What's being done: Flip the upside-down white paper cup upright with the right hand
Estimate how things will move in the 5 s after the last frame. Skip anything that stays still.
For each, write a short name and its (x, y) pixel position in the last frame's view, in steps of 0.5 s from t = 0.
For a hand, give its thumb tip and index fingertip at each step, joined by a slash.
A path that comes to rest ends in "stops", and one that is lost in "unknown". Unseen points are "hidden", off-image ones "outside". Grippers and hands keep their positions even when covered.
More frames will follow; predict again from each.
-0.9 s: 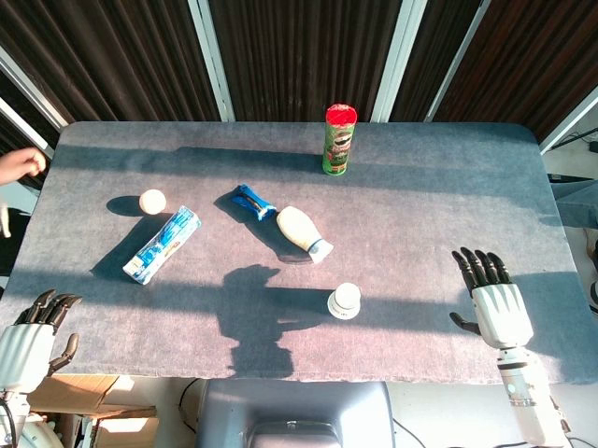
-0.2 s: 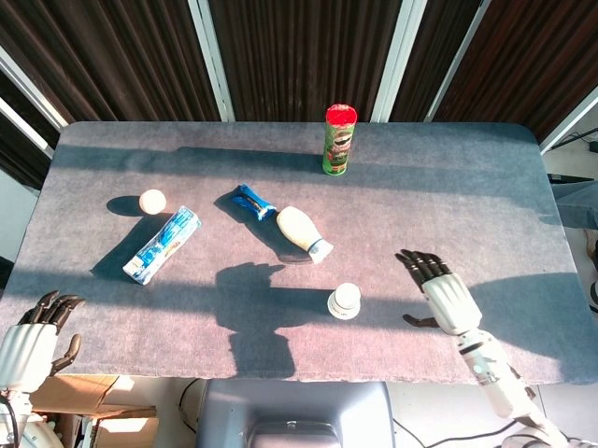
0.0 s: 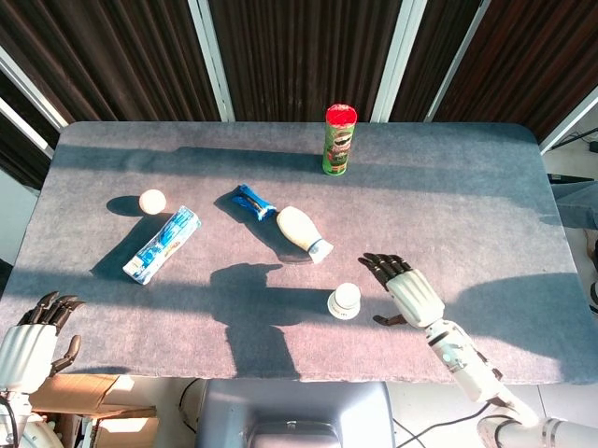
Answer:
white paper cup: (345, 301) (345, 301) (345, 301) (346, 297) (349, 306) (354, 313) (374, 304) (373, 302) (373, 301) (374, 300) (357, 296)
right robot hand: (374, 317)/(359, 259) (349, 317)/(333, 271) (345, 315)/(336, 282) (346, 309)/(343, 281) (352, 317)/(350, 287) (357, 326)/(355, 293) (369, 321)/(356, 275) (370, 318)/(352, 275) (364, 319)/(345, 283) (364, 317)/(356, 295) (345, 313)/(347, 293)

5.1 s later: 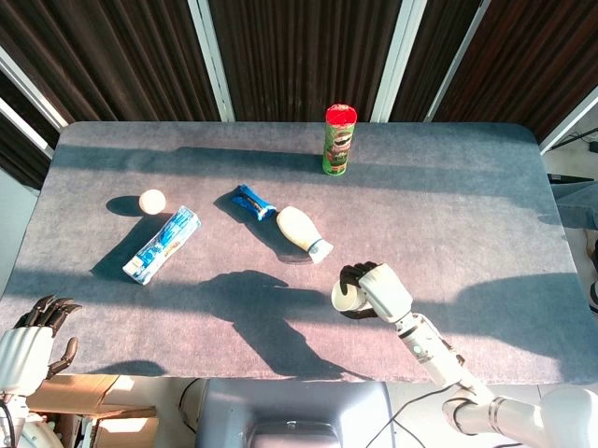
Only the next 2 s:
white paper cup: (353, 295) (343, 307) (346, 303) stops
right robot hand: (341, 312)/(345, 293) (333, 323)/(330, 297) (335, 322)/(330, 293) (342, 320)/(336, 278) (388, 301)/(383, 246)

